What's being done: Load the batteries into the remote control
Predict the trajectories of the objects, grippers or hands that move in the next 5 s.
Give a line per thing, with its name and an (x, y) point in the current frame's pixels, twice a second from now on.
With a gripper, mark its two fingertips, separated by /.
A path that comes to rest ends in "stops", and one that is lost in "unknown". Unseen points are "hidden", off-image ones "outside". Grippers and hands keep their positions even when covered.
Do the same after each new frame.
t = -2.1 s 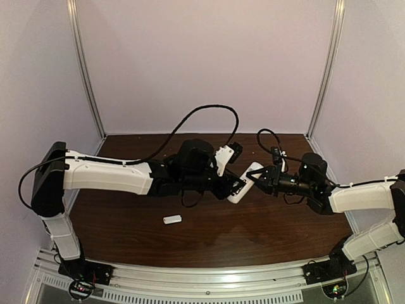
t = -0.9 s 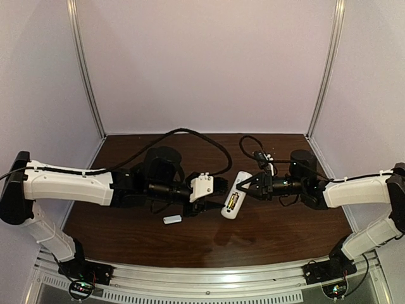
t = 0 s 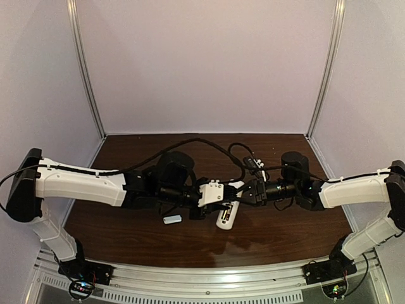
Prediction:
white remote control: (230, 205) (229, 206) (229, 206) (228, 207) (227, 207) (228, 207) (228, 204) (228, 199) (229, 199) (231, 197) (234, 195)
black and gold battery: (225, 213) (225, 214) (225, 215) (224, 216) (224, 216) (224, 216) (224, 213) (223, 207) (225, 207) (226, 205) (229, 203)
black and gold battery: (228, 213) (228, 215) (228, 215) (227, 216) (227, 217) (227, 217) (227, 213) (227, 208) (228, 208) (230, 206) (232, 204)
robot's left gripper: (229, 202)/(229, 208) (229, 203)/(229, 210) (230, 202)/(229, 211) (230, 205)/(230, 209) (231, 209)/(231, 210) (232, 212)/(232, 213) (231, 204)/(230, 210) (221, 198)/(221, 206) (220, 187)/(223, 204) (222, 186)/(228, 200) (226, 190)/(232, 202)
robot's right gripper: (229, 197)/(230, 198) (229, 198)/(230, 199) (228, 198)/(229, 199) (227, 199)/(228, 200) (227, 200)/(228, 201) (227, 201)/(228, 203) (227, 196)/(228, 198) (228, 191)/(229, 192) (229, 191)/(229, 193) (230, 189)/(230, 191) (231, 188)/(232, 189)

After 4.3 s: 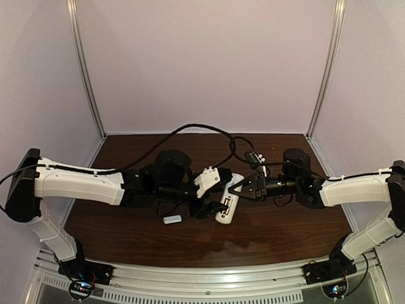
white remote control: (230, 198) (232, 196) (235, 194) (238, 192) (243, 195) stops
white battery cover: (172, 219) (172, 219) (172, 219) (172, 219) (172, 219) (172, 219) (174, 219) (180, 220) (184, 220) stops
black and gold battery: (225, 206) (228, 204) (230, 202) (232, 199) (237, 201) stops
black and gold battery: (228, 207) (231, 205) (233, 203) (235, 200) (240, 203) stops
robot's left gripper: (222, 190)/(227, 207) (224, 188)/(230, 200) (228, 193)/(232, 200) (216, 188)/(223, 199) (173, 203)/(183, 215) (162, 211)/(170, 223) (165, 216)/(169, 224) (173, 220)/(175, 223) (178, 210)/(184, 219) (179, 213)/(183, 224) (182, 218)/(183, 223)
robot's right gripper: (229, 190)/(230, 191) (230, 189)/(231, 190) (232, 188)/(232, 189) (237, 185)/(238, 186) (242, 188)/(244, 189) (245, 187)/(246, 189) stops

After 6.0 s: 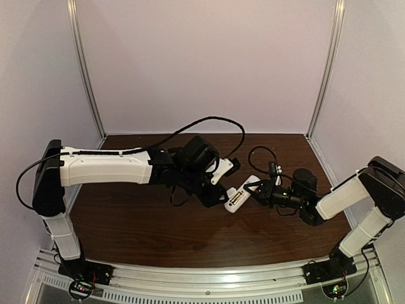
white remote control: (242, 194) (240, 194) (239, 195) (239, 195) (239, 197) (239, 197) (238, 197) (237, 198) (236, 204) stops
white battery cover: (228, 194) (230, 198) (232, 198) (232, 199) (232, 200) (232, 200) (232, 201) (231, 202) (230, 209) stops
robot's left gripper: (223, 196)/(227, 200) (224, 200)/(228, 204) (226, 200)/(230, 204) (226, 199)/(230, 203) (227, 201)/(231, 206) (225, 201)/(233, 207) (222, 199)/(233, 210) (217, 180)/(228, 197) (211, 192)/(210, 213) (219, 210)/(216, 224) (223, 211)/(221, 223)
robot's right gripper: (244, 186)/(245, 189) (241, 187)/(242, 190) (240, 188)/(242, 190) (240, 189)/(241, 191) (240, 190)/(242, 193) (241, 190)/(242, 192) (240, 189)/(241, 192) (240, 190)/(241, 193) (238, 194)/(239, 197) (235, 195)/(236, 198) (235, 193)/(234, 197)

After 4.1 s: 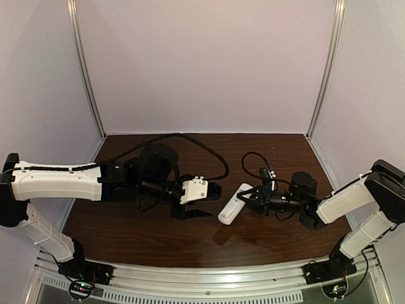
white remote control: (235, 204) (234, 203) (233, 203) (232, 203) (231, 205) (230, 206) (231, 206) (231, 206) (232, 205) (235, 196) (239, 180)
white battery cover: (230, 210) (229, 210) (228, 210) (227, 211) (226, 213) (226, 214) (227, 214) (227, 215) (228, 213) (230, 203) (233, 187)
robot's left gripper: (213, 196)/(211, 215) (220, 211)/(217, 224) (224, 211)/(221, 223) (224, 213)/(222, 221) (225, 214)/(224, 218) (226, 214)/(223, 223) (225, 218)/(222, 226) (223, 222)/(221, 229) (223, 219)/(220, 231) (211, 178)/(218, 209) (212, 179)/(228, 204)
robot's right gripper: (238, 195)/(238, 198) (235, 194)/(235, 197) (234, 193)/(234, 196) (233, 195)/(233, 198) (233, 195)/(233, 198) (231, 197)/(232, 200) (231, 197)/(232, 200) (233, 196)/(233, 200) (233, 196)/(233, 199) (235, 191)/(236, 193) (241, 172)/(242, 175)

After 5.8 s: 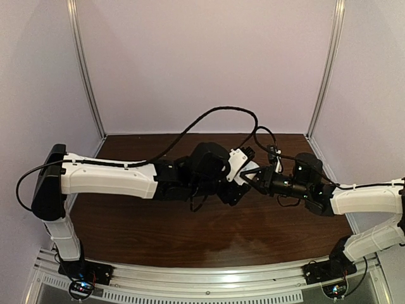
white remote control: (240, 180) (241, 179) (239, 179) (240, 170) (242, 170) (242, 167) (241, 165) (238, 172) (238, 191) (237, 209) (234, 214)
white battery cover: hidden hidden (232, 185) (232, 178) (234, 177) (234, 175) (233, 174) (232, 179) hidden hidden hidden
robot's left gripper: (233, 171)/(249, 188) (235, 175)/(245, 185) (235, 174)/(244, 183) (238, 166)/(242, 176) (242, 166)/(242, 176) (242, 164)/(242, 173) (240, 162)/(241, 170) (205, 136)/(213, 152) (175, 145)/(192, 152) (169, 153)/(188, 160) (157, 162)/(176, 166)
robot's right gripper: (241, 174)/(243, 177) (241, 173)/(243, 176) (241, 165)/(247, 172) (251, 152)/(256, 149) (253, 153)/(248, 146) (251, 153)/(246, 146) (248, 152)/(245, 146) (237, 156)/(240, 153) (230, 182)/(238, 180) (223, 199)/(232, 194) (221, 210)/(230, 203)

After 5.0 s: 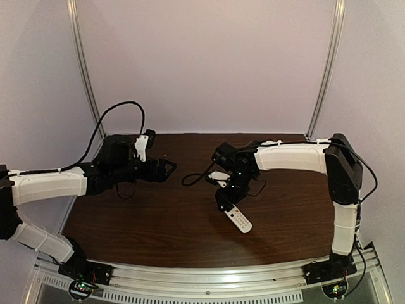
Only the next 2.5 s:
robot's left gripper: (157, 162)/(176, 166) (156, 163)/(174, 167) (154, 164)/(172, 166) (156, 158)/(174, 158) (160, 134)/(180, 135) (163, 167)/(182, 169)
robot's right gripper: (221, 210)/(229, 204) (219, 213)/(227, 206) (216, 216)/(226, 208) (209, 209)/(227, 196) (239, 169)/(258, 167) (256, 183)/(274, 183)

